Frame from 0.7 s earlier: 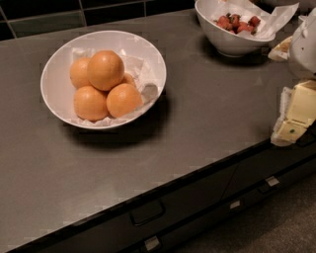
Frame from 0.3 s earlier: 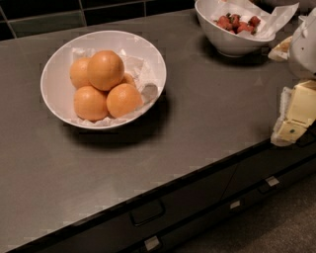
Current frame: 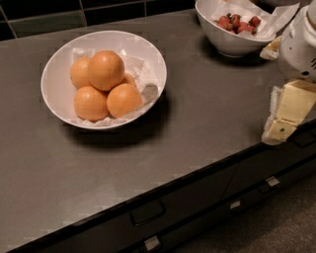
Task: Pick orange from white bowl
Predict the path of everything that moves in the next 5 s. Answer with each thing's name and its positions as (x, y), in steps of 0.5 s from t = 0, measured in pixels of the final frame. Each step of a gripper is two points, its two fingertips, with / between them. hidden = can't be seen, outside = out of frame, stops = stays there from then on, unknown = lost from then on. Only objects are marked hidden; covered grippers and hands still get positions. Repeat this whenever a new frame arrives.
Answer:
robot gripper: (271, 141)/(263, 55) (221, 129)/(220, 50) (189, 121)/(188, 45) (171, 110)/(169, 36) (160, 94)/(158, 23) (147, 85)/(143, 17) (142, 85)/(136, 18) (131, 84)/(123, 22) (125, 84)/(116, 29) (121, 85)/(113, 36) (119, 85)/(112, 39)

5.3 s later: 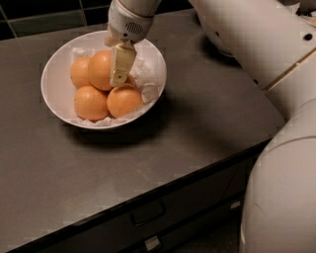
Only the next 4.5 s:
orange: (106, 70) (106, 70) (106, 70) (106, 70) (106, 70) (105, 70) (105, 70) (106, 70) (106, 70) (95, 66)
robot gripper: (117, 84)/(110, 43) (110, 85)/(105, 46) (104, 87)/(100, 46) (104, 89)/(100, 48) (106, 90)/(103, 50) (106, 90)/(104, 52) (105, 89)/(105, 53) (105, 88)/(105, 54) (105, 88)/(105, 55) (97, 86)/(95, 48)

